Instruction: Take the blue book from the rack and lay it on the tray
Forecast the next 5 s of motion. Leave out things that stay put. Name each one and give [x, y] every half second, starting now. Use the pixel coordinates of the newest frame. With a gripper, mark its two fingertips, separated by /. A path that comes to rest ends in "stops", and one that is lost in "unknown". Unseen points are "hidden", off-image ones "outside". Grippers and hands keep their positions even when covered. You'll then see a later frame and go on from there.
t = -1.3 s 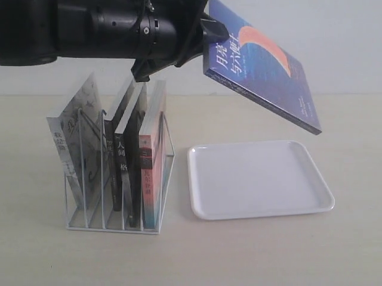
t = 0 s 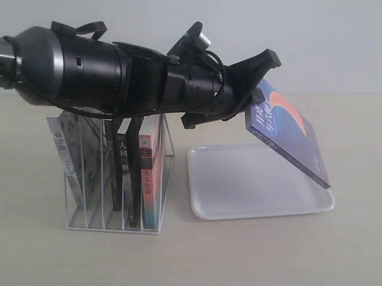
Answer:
blue book with orange crescent: [286, 129] [280, 136] [275, 142] [273, 147] [276, 150] [277, 154] [267, 165] [251, 176] stops
black robot gripper: [264, 99]/[258, 104] [259, 106]/[254, 111] [254, 113]/[249, 118] [254, 116]/[248, 121] [261, 115]/[254, 119] [268, 106]/[261, 109] [276, 91]/[269, 92] [287, 79]/[281, 82] [282, 77]/[278, 88] [193, 139]/[191, 150] [162, 154]/[160, 166]

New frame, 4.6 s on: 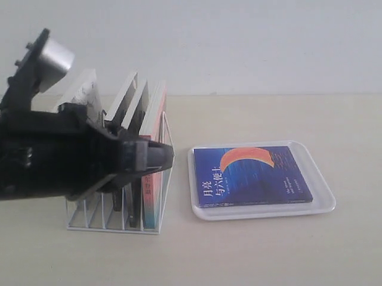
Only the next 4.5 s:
black robot gripper: [173, 152]/[171, 163] [159, 154]/[157, 167] [98, 125]/[98, 138] outside outside outside outside outside outside outside

